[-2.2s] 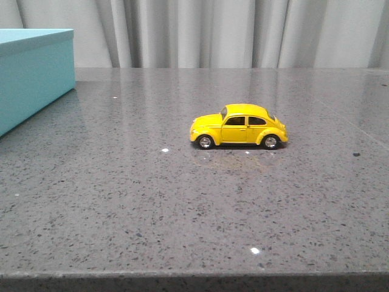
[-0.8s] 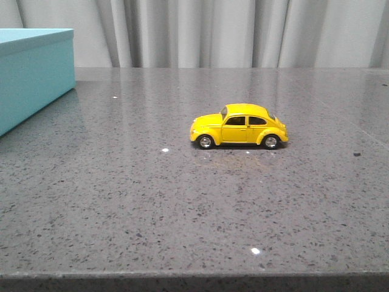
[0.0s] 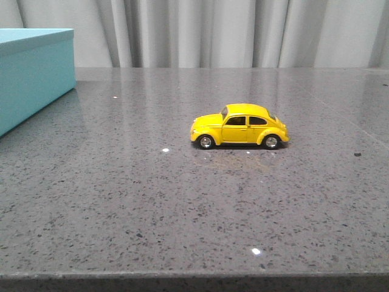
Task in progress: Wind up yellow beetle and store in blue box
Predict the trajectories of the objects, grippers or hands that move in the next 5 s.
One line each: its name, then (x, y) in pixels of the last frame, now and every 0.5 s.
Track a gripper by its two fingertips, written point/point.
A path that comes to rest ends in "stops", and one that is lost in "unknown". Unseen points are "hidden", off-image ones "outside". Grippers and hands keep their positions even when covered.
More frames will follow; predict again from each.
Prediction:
yellow toy beetle car: (239, 127) (239, 127) (239, 127) (239, 127) (239, 127) (239, 127) (236, 127) (248, 127) (322, 125) (248, 127) (140, 130)
robot's right gripper: outside outside outside (274, 20)/(322, 33) (243, 56)/(291, 67) (228, 91)/(274, 100) (217, 104)/(262, 113) (227, 106)/(272, 112) (296, 103)/(345, 101) outside outside

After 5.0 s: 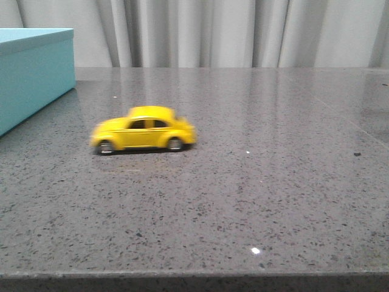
yellow toy beetle car: (143, 130) (94, 132) (45, 133) (41, 133) (41, 133) (41, 133) (41, 133) (42, 134) hidden hidden hidden
robot's left gripper: outside outside outside outside outside/(42, 9) (59, 64)/(58, 85) (60, 88)/(58, 110) (52, 95)/(50, 110) (70, 39)/(72, 49) outside outside

